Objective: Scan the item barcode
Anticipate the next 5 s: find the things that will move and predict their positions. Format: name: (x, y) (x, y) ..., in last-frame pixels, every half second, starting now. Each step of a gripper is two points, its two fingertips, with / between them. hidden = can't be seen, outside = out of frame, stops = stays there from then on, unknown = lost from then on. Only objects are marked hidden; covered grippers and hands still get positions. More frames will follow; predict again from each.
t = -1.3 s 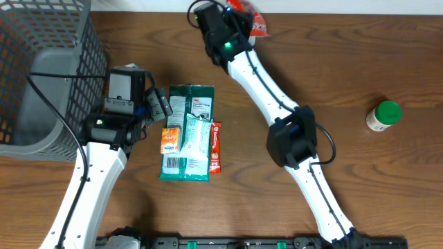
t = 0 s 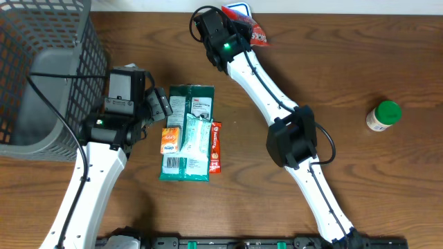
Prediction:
red snack bag: (247, 28) (281, 47) (314, 66) (348, 86) (350, 99) stops
robot's right gripper: (250, 33)/(251, 30) (252, 41)/(253, 39) (304, 60)/(307, 58) (348, 83)/(351, 83) (341, 93)/(373, 95) (318, 71)/(341, 76) (252, 94)/(267, 95) (215, 139)/(229, 136) (214, 143)/(223, 142) stops

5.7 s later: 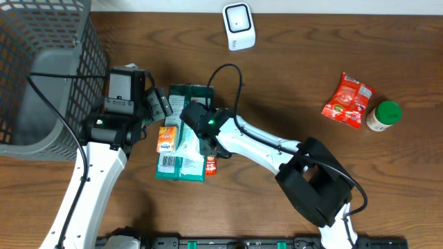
red stick sachet: (212, 149) (212, 149) (212, 149) (214, 150) (224, 148) (231, 133) (235, 124) (235, 124) (235, 124) (237, 124) (256, 127)
robot's right gripper: (218, 148)/(221, 148) (216, 145)/(222, 145) (207, 140)/(213, 140) (207, 146)/(212, 146) (224, 148)/(224, 148) (231, 131)/(231, 131) (233, 122)/(243, 122) (222, 116)/(239, 114) (224, 108)/(239, 106) (231, 106)/(236, 106) (251, 106)/(251, 106)

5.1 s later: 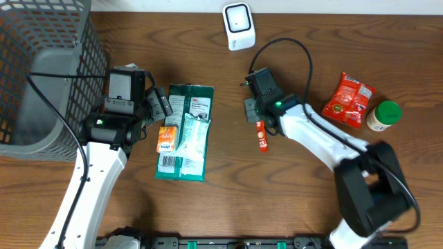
red stick sachet: (260, 127) (262, 135) (263, 142) (264, 148) (264, 148) (264, 148) (262, 148) stops
robot's right gripper: (259, 105)/(259, 105) (274, 110)/(274, 110) (261, 124)/(261, 124) (248, 131)/(254, 129) (246, 128)/(255, 126) (276, 142)/(276, 142) (268, 157)/(268, 157) (272, 158)/(281, 159) (267, 128)/(297, 131) (266, 128)/(298, 131) (273, 127)/(280, 128)

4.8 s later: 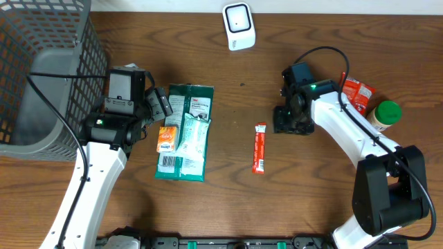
red stick sachet: (259, 148) (258, 148) (257, 149) (255, 148) (251, 145) (250, 145) (250, 154) stops
robot's right gripper: (275, 129)/(288, 130) (261, 132)/(269, 133) (268, 160)/(268, 160) (235, 163)/(235, 163) (248, 127)/(248, 127) (256, 120)/(257, 120) (273, 157)/(275, 157) (267, 151)/(276, 150) (262, 160)/(267, 157) (258, 164)/(263, 161) (259, 166)/(263, 161)

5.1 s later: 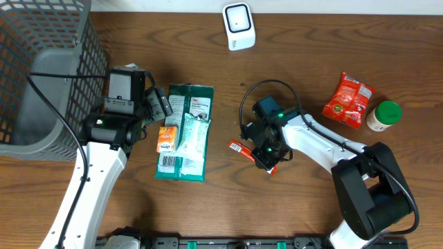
red stick sachet: (252, 157) (254, 156) (255, 154) (255, 153) (255, 153) (255, 154) (255, 154) (255, 154) (256, 154) (258, 154) (258, 150)
robot's right gripper: (258, 166)/(264, 161) (255, 169)/(266, 159) (261, 165)/(268, 159) (266, 160)/(266, 160) (261, 163)/(266, 161) (256, 162)/(263, 157) (256, 166)/(263, 161) (259, 168)/(264, 164) (260, 167)/(266, 163) (269, 166)/(269, 166) (267, 160)/(267, 160)

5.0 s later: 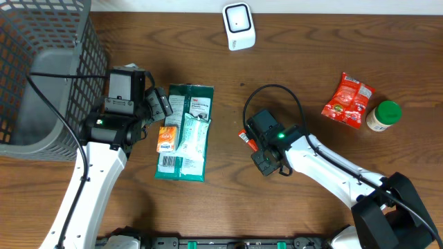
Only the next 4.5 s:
red stick sachet: (258, 150) (258, 150) (253, 145) (244, 135) (235, 126) (235, 105) (235, 84) (232, 68) (227, 68) (225, 68)
robot's left gripper: (133, 108)/(162, 98) (133, 108)/(162, 98) (133, 108)/(162, 98) (133, 108)/(162, 98) (133, 108)/(162, 98) (150, 101)/(174, 94) (203, 86)/(218, 89) (224, 79)/(239, 87) (228, 75)/(237, 80) (231, 75)/(232, 75)
robot's right gripper: (267, 160)/(267, 160) (262, 160)/(270, 155) (262, 164)/(271, 159) (261, 160)/(261, 160) (241, 143)/(241, 143) (239, 125)/(239, 125) (237, 103)/(237, 103) (230, 91)/(230, 91) (227, 93)/(227, 93) (228, 96)/(227, 91)

